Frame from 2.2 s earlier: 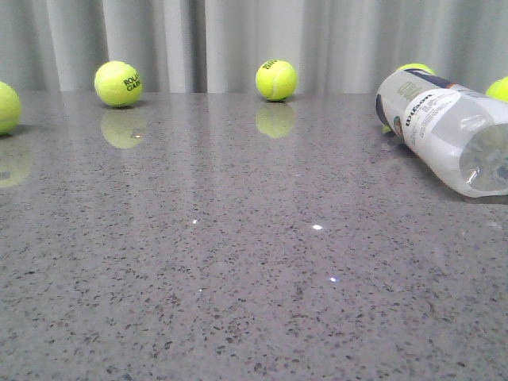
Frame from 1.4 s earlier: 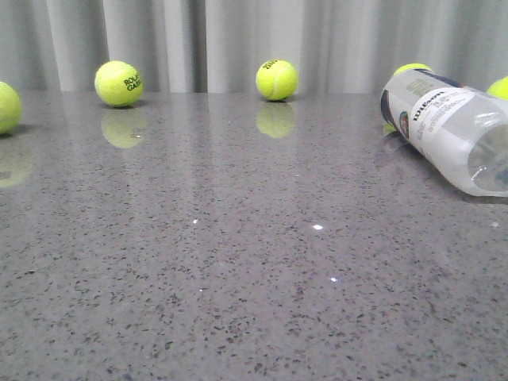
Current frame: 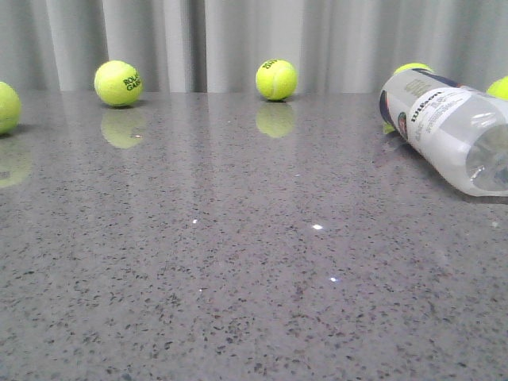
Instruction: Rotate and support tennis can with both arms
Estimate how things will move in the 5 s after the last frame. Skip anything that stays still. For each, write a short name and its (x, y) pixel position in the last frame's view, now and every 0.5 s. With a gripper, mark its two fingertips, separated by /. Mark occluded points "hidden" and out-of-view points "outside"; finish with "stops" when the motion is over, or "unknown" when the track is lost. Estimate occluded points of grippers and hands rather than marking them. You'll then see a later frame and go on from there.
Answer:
Wilson tennis ball can: (449, 129) (449, 129) (448, 129) (453, 108) (379, 93) (301, 92) (294, 131) (294, 132) (294, 135) (295, 138) (295, 140)
robot's right gripper: outside outside (414, 95)/(474, 102) (420, 107)/(468, 112) (332, 18)/(357, 3) (280, 112)/(279, 82) (277, 142)/(275, 112) (277, 146)/(275, 109) (279, 146)/(277, 110) (284, 119)/(281, 83) (292, 118)/(287, 83)

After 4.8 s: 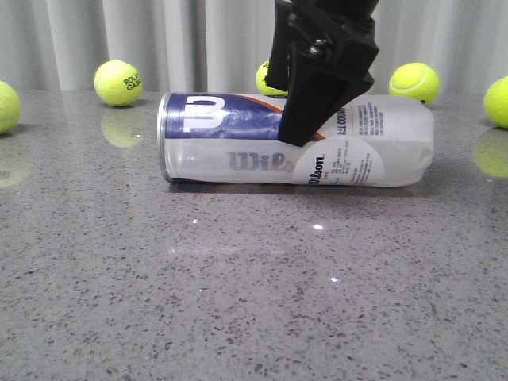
robot's right gripper: (290, 116)/(285, 80) (296, 121)/(290, 87) (292, 58)/(302, 29) outside outside outside outside outside stops

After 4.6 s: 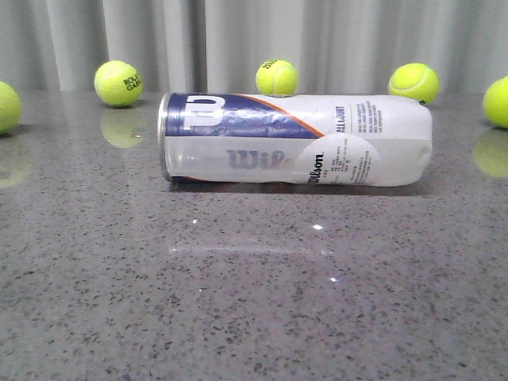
Wilson tennis ball can: (295, 140) (295, 140) (295, 140) (295, 140) (295, 140) (295, 140) (301, 132) (267, 92) (156, 38) (26, 20) (0, 50)
robot's left gripper: outside outside outside outside (77, 120)/(110, 62) (166, 129)/(199, 72) (198, 124)/(210, 102) (207, 71)/(209, 68) outside outside outside

